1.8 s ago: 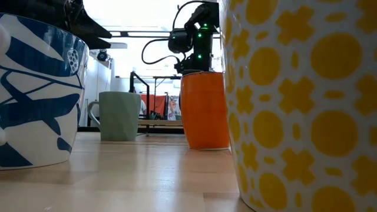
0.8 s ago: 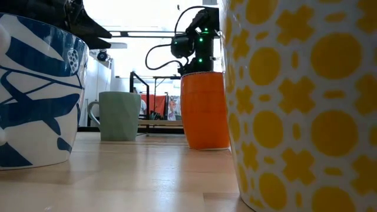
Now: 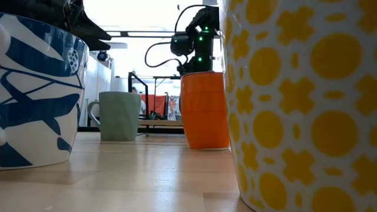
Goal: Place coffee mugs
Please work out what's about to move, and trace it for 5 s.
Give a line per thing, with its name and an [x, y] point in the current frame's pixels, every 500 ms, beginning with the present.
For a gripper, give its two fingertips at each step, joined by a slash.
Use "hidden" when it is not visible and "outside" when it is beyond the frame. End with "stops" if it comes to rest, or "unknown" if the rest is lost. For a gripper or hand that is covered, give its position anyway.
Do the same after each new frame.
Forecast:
robot's right gripper: [202, 108]/[204, 107] [204, 88]/[206, 88] [213, 84]/[214, 85] [210, 82]/[210, 82] [206, 83]/[206, 83] [202, 89]/[202, 89] [200, 95]/[200, 95] [197, 101]/[197, 101] stops

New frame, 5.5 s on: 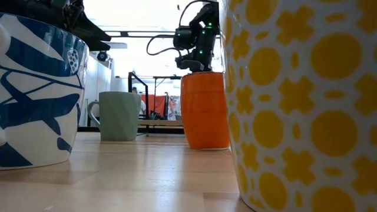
black mug: hidden hidden hidden hidden hidden hidden [195, 104] [192, 104] [189, 104] [185, 104] [181, 104]
robot's right gripper: [197, 103]/[197, 103] [196, 103]/[196, 103] [204, 104]/[204, 104] [223, 97]/[223, 97] [220, 96]/[220, 96] [216, 96]/[216, 96] [209, 96]/[209, 96] [215, 96]/[215, 96] [209, 95]/[209, 95] [202, 102]/[202, 102] [205, 101]/[205, 101]

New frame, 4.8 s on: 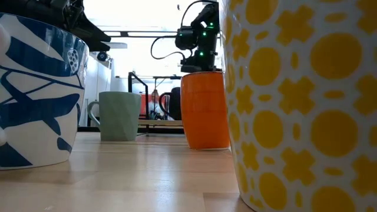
black mug: [181, 104] [181, 104] [174, 103] [173, 103] [172, 103] [170, 103] [168, 103] [165, 103] [164, 103] [162, 103] [160, 103]
robot's right gripper: [203, 101]/[203, 101] [201, 101]/[201, 101] [193, 100]/[193, 100] [189, 99]/[189, 99] [196, 100]/[196, 100] [193, 108]/[193, 108] [188, 110]/[188, 110] [184, 109]/[184, 109] [183, 109]/[183, 109] [179, 108]/[179, 108] [176, 107]/[176, 107]

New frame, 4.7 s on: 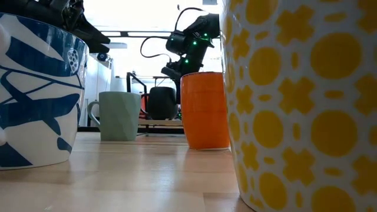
robot's left gripper: [110, 50]/[111, 42] [110, 50]/[111, 42] [110, 50]/[111, 42] [110, 50]/[111, 42] [110, 50]/[111, 42] [110, 50]/[111, 42] [110, 49]/[111, 42] [111, 47]/[112, 39] [111, 47]/[112, 39] [117, 10]/outside outside
robot's right gripper: [178, 108]/[178, 108] [175, 106]/[175, 106] [174, 106]/[174, 106] [173, 105]/[173, 105] [189, 109]/[189, 109] [209, 57]/[209, 57] [224, 23]/[224, 23] [264, 49]/[264, 49] [333, 52]/[333, 52] [328, 73]/[328, 74] [316, 73]/[316, 75]

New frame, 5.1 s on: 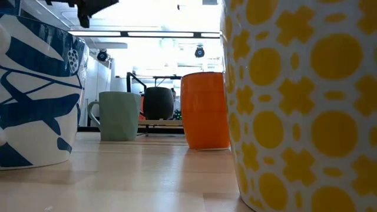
pale green mug: [117, 115] [117, 115] [117, 115] [117, 115] [117, 115] [115, 116] [119, 115] [152, 82] [162, 74] [158, 87] [150, 93]
robot's left gripper: [120, 1]/outside [129, 34]/[127, 23] [127, 82]/[125, 77] [122, 109]/[121, 110] [126, 121]/[125, 123] [128, 121]/[128, 122] [131, 120]/[131, 120] [176, 71]/[176, 71] [174, 71]/[174, 71] [172, 90]/[172, 90] [161, 94]/[161, 94]
robot's right gripper: [312, 75]/[312, 77] [307, 76]/[308, 78] [303, 78]/[303, 79] [303, 78]/[303, 79] [302, 78]/[302, 79] [298, 76]/[298, 78] [297, 76]/[297, 78] [294, 77]/[295, 78] [294, 76]/[295, 78] [291, 75]/[291, 77] [290, 75]/[291, 77]

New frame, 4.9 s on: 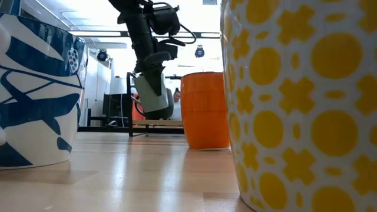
pale green mug: [151, 92] [148, 93] [147, 94] [148, 97] [147, 100] stops
robot's left gripper: [160, 95]/[160, 95] [158, 96]/[158, 96] [157, 96]/[157, 96] [158, 100]/[158, 100] [156, 103]/[156, 103] [156, 104]/[156, 104] [156, 104]/[156, 104] [159, 96]/[161, 96] [167, 73]/[169, 73] [122, 58]/[121, 56] [64, 47]/[58, 43]
robot's right gripper: [290, 75]/[291, 77] [290, 75]/[290, 76] [290, 75]/[290, 76] [289, 75]/[289, 76] [288, 74]/[289, 76] [288, 74]/[288, 76] [288, 74]/[288, 76] [286, 73]/[287, 75] [286, 73]/[286, 75] [286, 73]/[286, 75] [281, 71]/[281, 73]

